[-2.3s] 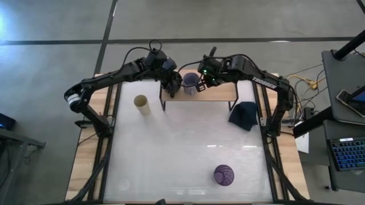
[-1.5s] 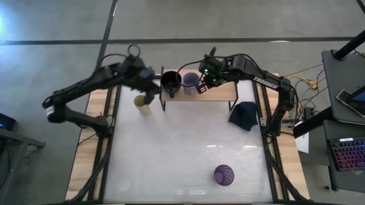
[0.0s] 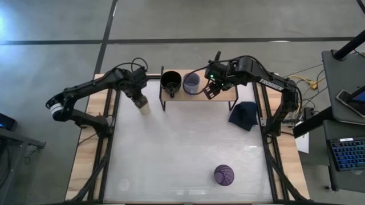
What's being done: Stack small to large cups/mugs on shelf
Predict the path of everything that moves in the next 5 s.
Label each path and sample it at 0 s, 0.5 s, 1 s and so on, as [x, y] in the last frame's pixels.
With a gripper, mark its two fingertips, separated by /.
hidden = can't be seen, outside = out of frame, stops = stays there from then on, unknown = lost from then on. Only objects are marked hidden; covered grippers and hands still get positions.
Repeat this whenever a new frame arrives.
beige plastic cup: [143, 105] [145, 110] [147, 110] [150, 112] [151, 114] [151, 114] [151, 114] [150, 114] [151, 111] [172, 101] [194, 91]
robot's left gripper: [137, 96]/[138, 97] [139, 96]/[140, 98] [139, 97]/[140, 99] [140, 97]/[141, 99] [145, 103]/[147, 105] [146, 104]/[147, 106] [146, 108]/[147, 109] [147, 109]/[147, 109] [145, 106]/[145, 106] [167, 92]/[167, 92] [191, 81]/[191, 81]
robot's right gripper: [212, 89]/[218, 85] [212, 90]/[218, 85] [212, 90]/[218, 85] [212, 89]/[218, 85] [212, 89]/[218, 85] [212, 90]/[218, 85] [212, 90]/[218, 85] [212, 90]/[218, 85] [212, 92]/[218, 87] [223, 93]/[230, 90] [234, 108]/[241, 106]

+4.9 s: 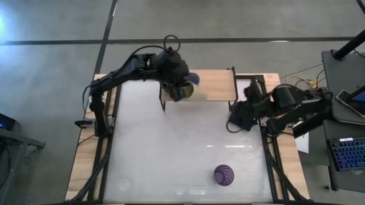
beige plastic cup: [192, 92] [204, 88] [208, 82] [211, 79] [212, 84] [206, 101] [201, 117] [196, 131] [196, 133] [197, 133] [199, 132]
robot's left gripper: [188, 84]/[188, 84] [200, 79]/[200, 79] [203, 74]/[203, 74] [204, 69]/[204, 69] [208, 70]/[208, 70] [195, 88]/[195, 88] [188, 117]/[188, 117] [196, 123]/[196, 123] [192, 126]/[192, 126] [197, 124]/[197, 127] [193, 121]/[193, 125]
robot's right gripper: [234, 105]/[241, 103] [225, 112]/[231, 110] [229, 105]/[235, 103] [229, 103]/[234, 101] [232, 91]/[234, 91] [232, 90]/[232, 90] [231, 96]/[231, 96] [233, 102]/[234, 102] [233, 102]/[233, 102] [234, 102]/[234, 102] [231, 111]/[231, 111]

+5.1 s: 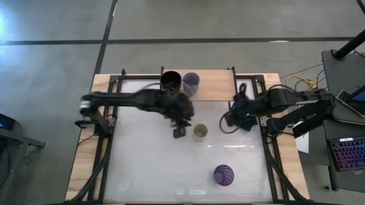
beige plastic cup: [200, 132] [200, 132] [201, 132] [206, 126] [214, 116] [214, 100] [213, 85] [212, 85] stops
robot's left gripper: [191, 120]/[191, 124] [166, 117]/[167, 121] [152, 115]/[152, 117] [151, 116]/[152, 119] [151, 117]/[152, 120] [153, 118]/[154, 121] [156, 119]/[157, 122] stops
robot's right gripper: [228, 117]/[229, 116] [211, 127]/[216, 124] [203, 132]/[209, 129] [203, 133]/[206, 131] [213, 121]/[213, 121] [229, 89]/[229, 89] [220, 79]/[220, 79] [220, 79]/[220, 79] [219, 79]/[219, 79] [216, 77]/[217, 77] [216, 73]/[216, 73]

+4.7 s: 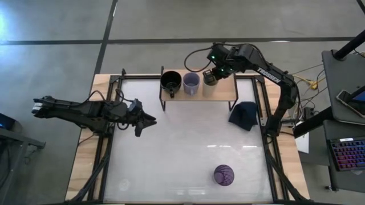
translucent purple tumbler: [224, 175] [224, 175] [224, 175] [224, 175] [224, 175] [225, 174] [227, 136] [229, 104] [231, 92] [230, 83] [228, 82]
robot's right gripper: [214, 76]/[215, 75] [216, 73]/[217, 73] [227, 107]/[227, 106] [239, 157]/[244, 155] [228, 173]/[234, 168] [228, 171]/[231, 169] [235, 140]/[235, 140] [241, 102]/[241, 102] [244, 87]/[244, 87] [237, 82]/[237, 82] [238, 81]/[238, 81]

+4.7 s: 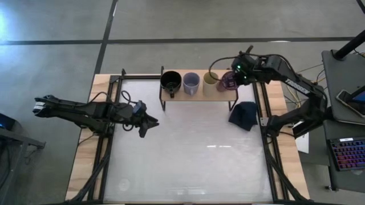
robot's right gripper: [235, 80]/[235, 80] [236, 80]/[237, 80] [237, 81]/[237, 81] [236, 81]/[237, 80] [234, 79]/[237, 78] [233, 79]/[236, 78] [234, 78]/[238, 76] [233, 77]/[237, 75] stops

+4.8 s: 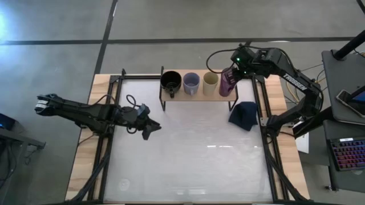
robot's left gripper: [160, 125]/[161, 128] [161, 125]/[162, 127] [164, 124]/[165, 126] [158, 122]/[155, 126] [140, 107]/[138, 110] [138, 112]/[136, 115] [143, 117]/[141, 120] stops
robot's right gripper: [233, 74]/[238, 72] [240, 72]/[245, 70] [250, 70]/[252, 67] [227, 114]/[226, 108] [244, 106]/[243, 102] [245, 110]/[244, 105] [244, 113]/[243, 110] [237, 118]/[237, 114] [234, 122]/[234, 118] stops

